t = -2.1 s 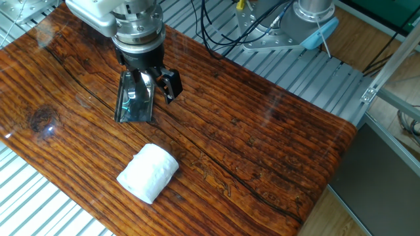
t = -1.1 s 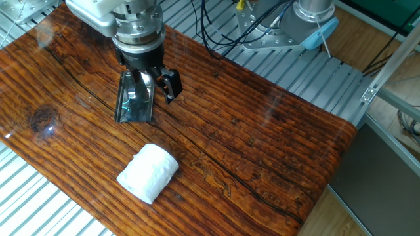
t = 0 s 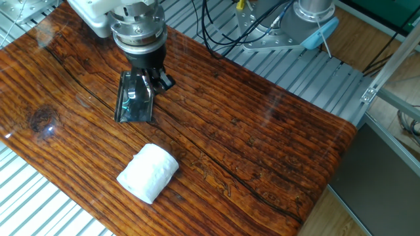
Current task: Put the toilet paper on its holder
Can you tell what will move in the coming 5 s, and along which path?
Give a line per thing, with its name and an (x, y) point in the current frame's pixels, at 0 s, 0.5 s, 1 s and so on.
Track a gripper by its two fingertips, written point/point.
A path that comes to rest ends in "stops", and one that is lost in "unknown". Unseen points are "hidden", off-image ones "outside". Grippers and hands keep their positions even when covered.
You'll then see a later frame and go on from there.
gripper: (160, 90)/(156, 87) (164, 102)/(151, 91) (170, 115)/(150, 102) (170, 129)/(147, 116) (169, 137)/(146, 125) (168, 138)/(146, 125) (166, 137)/(145, 124) (160, 137)/(141, 125) (162, 141)/(138, 123) (165, 142)/(138, 124) (161, 149)/(134, 132)

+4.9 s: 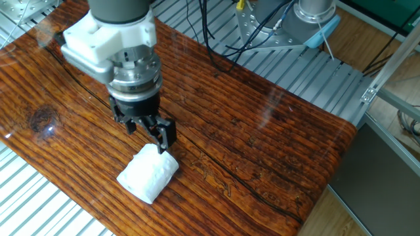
gripper: (163, 147)/(135, 130) (156, 159)/(129, 142) (153, 161)/(128, 145) (156, 158)/(131, 140) (154, 157)/(131, 138) (155, 160)/(132, 140) (157, 169)/(133, 149) (161, 171)/(135, 151) (165, 173)/(139, 154) (164, 175)/(140, 160) (153, 171)/(139, 161)

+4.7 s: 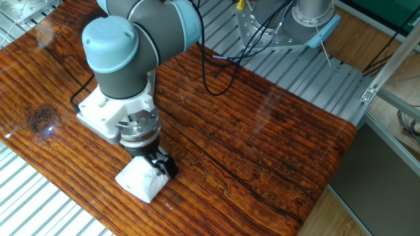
white toilet paper roll: (145, 173) (140, 172) (135, 171) (131, 169) (125, 165) (126, 159) (126, 152) (128, 146) (131, 146) (134, 144) (135, 137)
gripper: (161, 175)/(142, 162) (149, 169)/(139, 161) (141, 166)/(139, 164) (136, 164)/(136, 163) (132, 158)/(132, 157) (132, 151)/(132, 151) (131, 144)/(131, 144) (131, 137)/(131, 137) (133, 138)/(133, 138) (140, 137)/(139, 137) (138, 127)/(138, 127)

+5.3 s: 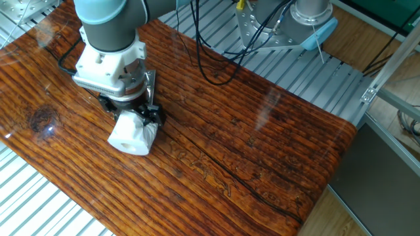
white toilet paper roll: (133, 131) (128, 125) (126, 122) (129, 121) (133, 123) (131, 115) (124, 111) (122, 113) (119, 116) (123, 115) (119, 118)
shiny metal toilet paper holder: (135, 94) (135, 94) (135, 94) (135, 94) (135, 93) (134, 92) (131, 90) stops
gripper: (137, 123)/(137, 123) (131, 117)/(131, 117) (128, 113)/(128, 113) (133, 113)/(133, 113) (136, 115)/(136, 115) (134, 106)/(133, 106) (127, 103)/(127, 103) (118, 105)/(118, 105) (120, 108)/(120, 108) (125, 106)/(125, 105) (124, 110)/(123, 110)

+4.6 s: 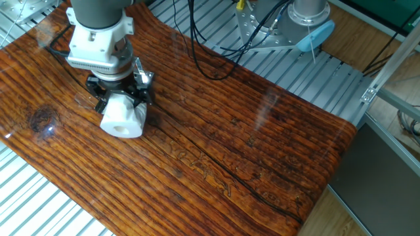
white toilet paper roll: (124, 115) (117, 118) (112, 121) (111, 118) (110, 115) (107, 116) (104, 117) (101, 115) (100, 112) stops
gripper: (126, 106)/(126, 106) (120, 111)/(120, 111) (114, 113)/(113, 113) (113, 110)/(113, 110) (112, 107)/(112, 107) (112, 111)/(112, 111) (109, 110)/(109, 110) (106, 107)/(106, 107) (103, 104)/(103, 104) stops

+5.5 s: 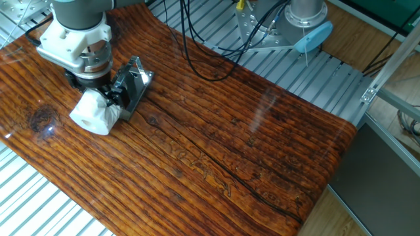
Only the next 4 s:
white toilet paper roll: (96, 111) (98, 113) (100, 113) (100, 111) (102, 109) (103, 107) stops
gripper: (102, 104)/(101, 103) (105, 106)/(104, 106) (105, 104)/(105, 104) (105, 103)/(105, 102) (107, 101)/(107, 101) (110, 95)/(110, 95) stops

